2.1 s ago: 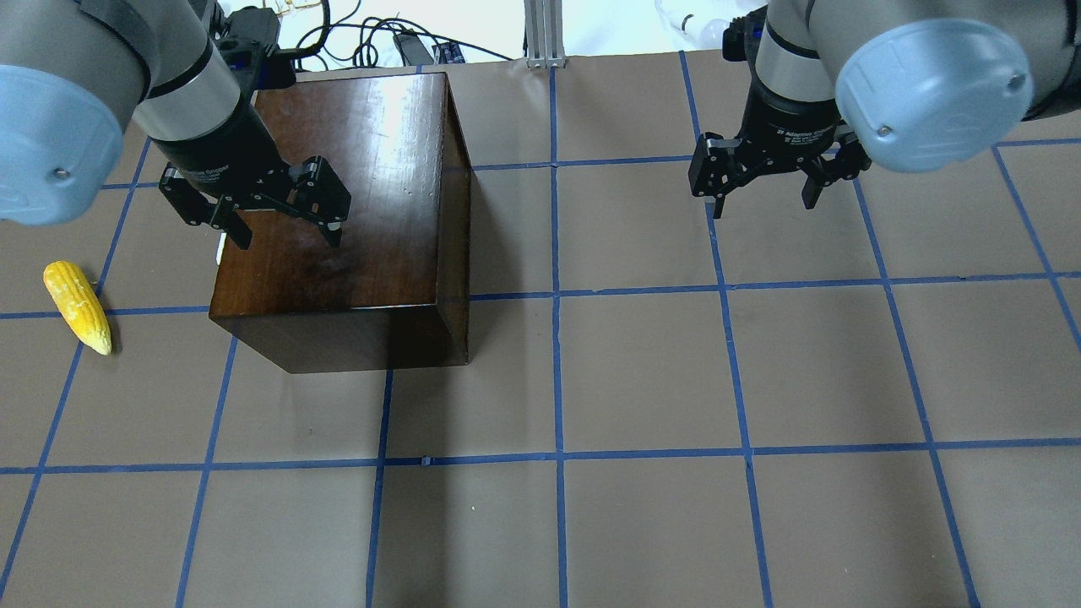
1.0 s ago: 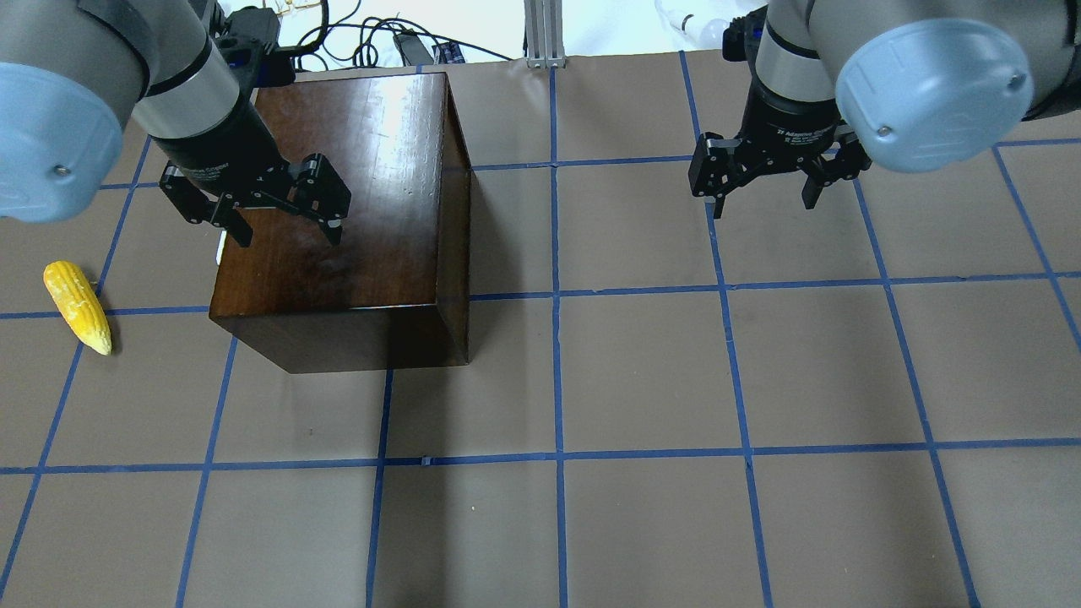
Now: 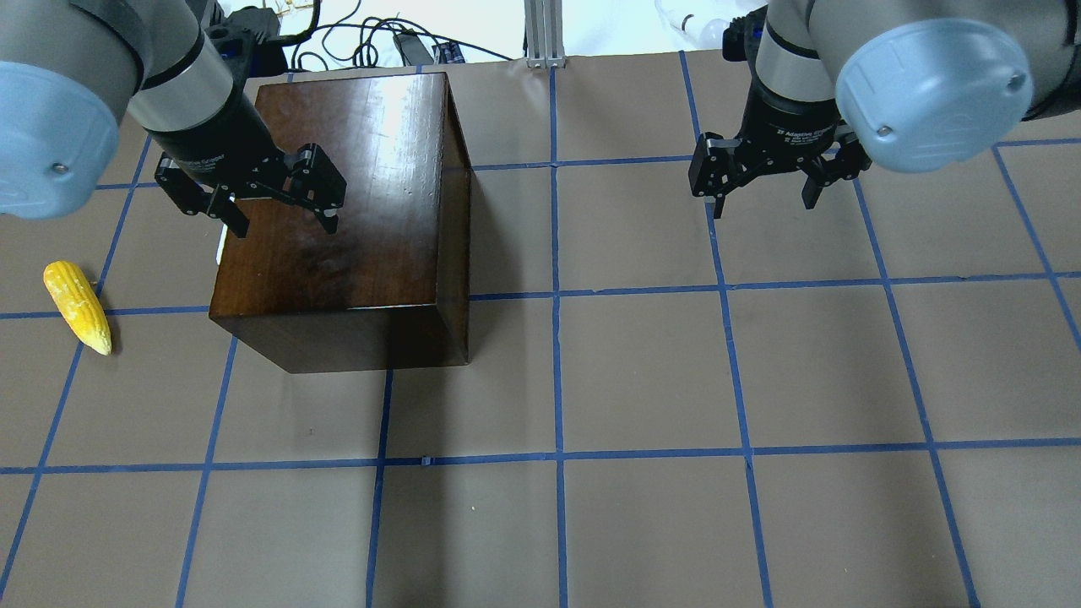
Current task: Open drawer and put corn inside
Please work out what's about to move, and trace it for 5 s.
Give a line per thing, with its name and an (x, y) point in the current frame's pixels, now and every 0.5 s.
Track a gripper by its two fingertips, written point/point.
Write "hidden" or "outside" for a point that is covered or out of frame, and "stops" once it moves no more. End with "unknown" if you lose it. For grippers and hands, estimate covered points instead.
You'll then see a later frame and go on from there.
robot's left gripper: (250, 230)/(331, 226) (209, 213)/(291, 203) (121, 180)/(198, 165) (74, 185)/(140, 166) (109, 182)/(164, 168) (154, 194)/(198, 183) (175, 205)/(216, 193) (189, 214)/(228, 199) (197, 223)/(234, 207) (202, 229)/(238, 213) (206, 234)/(241, 217)

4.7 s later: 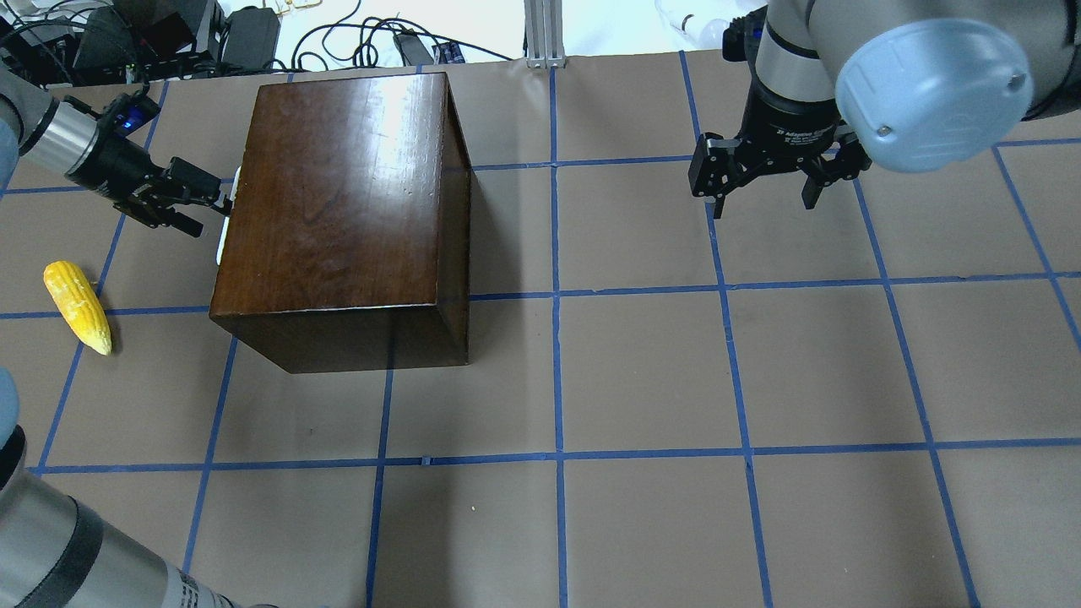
wooden drawer with handle: (341, 218) (341, 218) (341, 218) (341, 218) (341, 218) (335, 218) (321, 219) (308, 220) (297, 221) (287, 221) (277, 222)
robot's left gripper: (204, 231)/(239, 215) (208, 236)/(243, 219) (214, 236)/(247, 219) (216, 239)/(250, 221) (215, 240)/(249, 223) (207, 240)/(241, 222) (191, 241)/(225, 223) (179, 241)/(214, 226) (163, 246)/(199, 231) (151, 245)/(187, 231) (138, 244)/(175, 233)

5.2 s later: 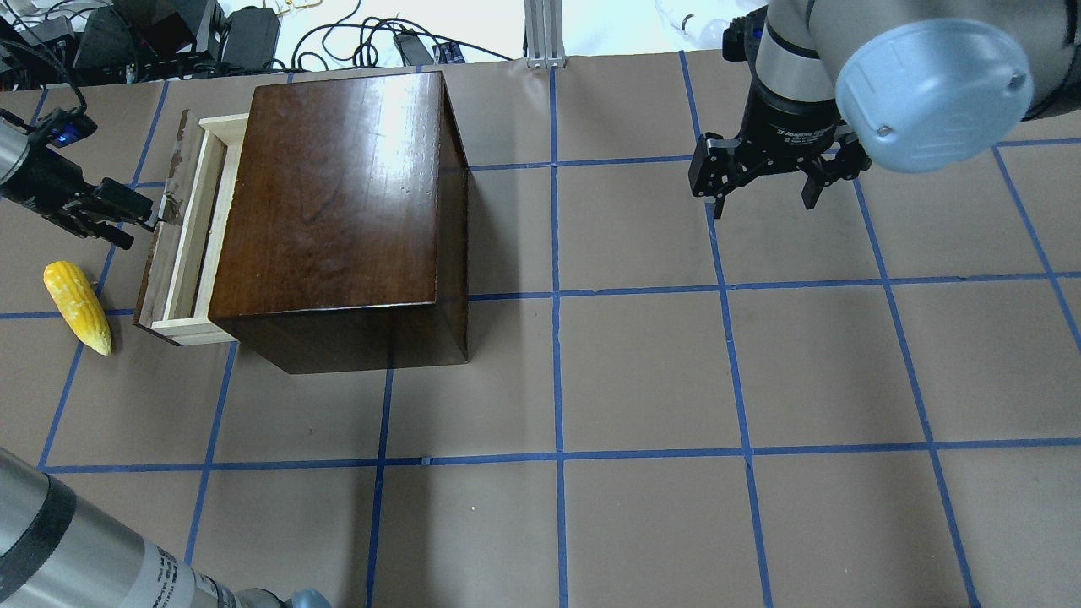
wooden drawer with handle: (272, 223) (256, 221) stops
robot's left gripper: (133, 244)/(169, 234) (115, 238)/(152, 230) (110, 238)/(147, 231) (102, 235)/(139, 227) (41, 221)/(85, 211) (4, 225)/(59, 206) (12, 248)/(69, 224) (27, 280)/(87, 258) (36, 303)/(96, 279) (38, 306)/(98, 282) (47, 309)/(104, 285)

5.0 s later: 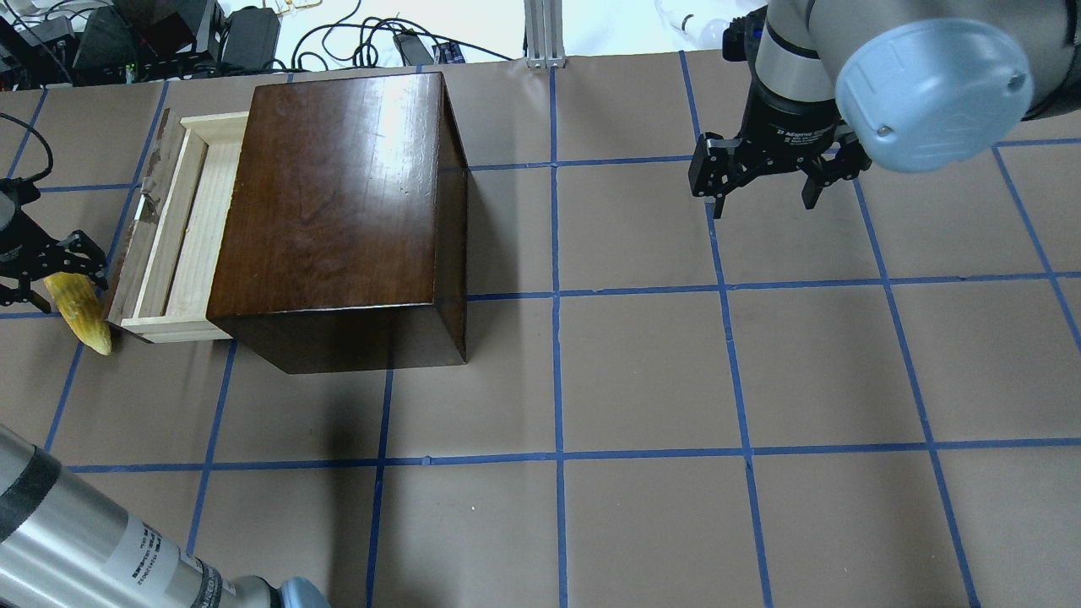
yellow corn cob: (78, 306) (72, 298) (53, 273) (27, 236) (35, 187) (113, 168) (170, 178) (190, 197) (203, 205) (205, 211) (203, 214)
robot's left gripper: (47, 309)/(104, 285) (65, 302)/(93, 291) (29, 265)/(56, 255) (8, 208)/(31, 202) (38, 160)/(57, 157) (115, 154)/(133, 152) (168, 164)/(184, 164) (189, 185)/(205, 185) (206, 191)/(219, 191) (186, 196)/(233, 195) (166, 181)/(227, 181)

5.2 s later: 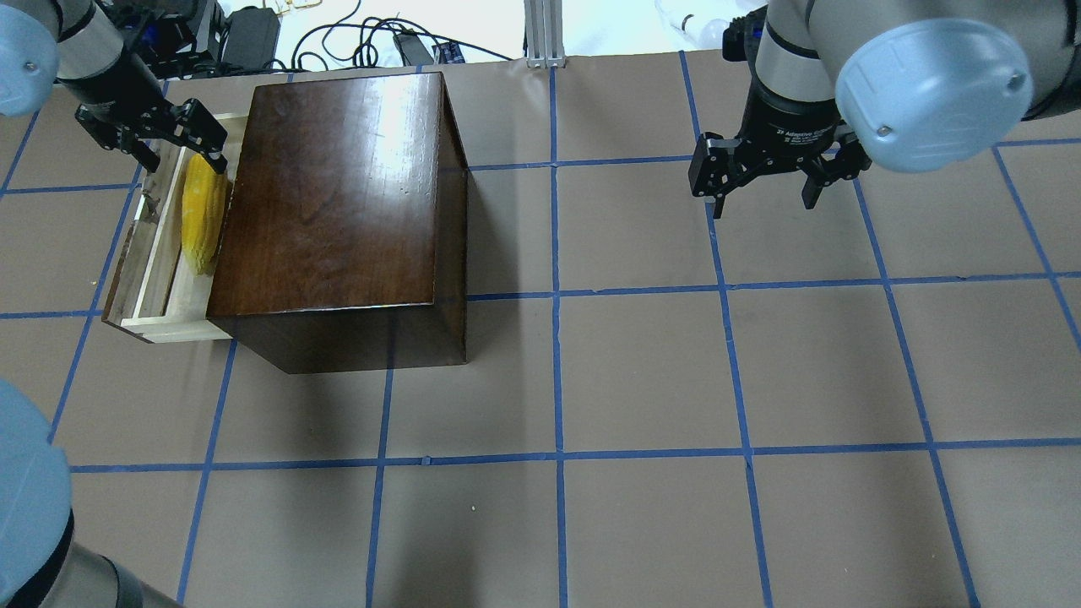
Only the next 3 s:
robot's left gripper: (158, 167)/(221, 168) (162, 139)/(233, 139) (237, 136)/(314, 139) (281, 179)/(359, 179) (291, 201)/(368, 199) (280, 206)/(358, 204) (271, 217)/(351, 215)

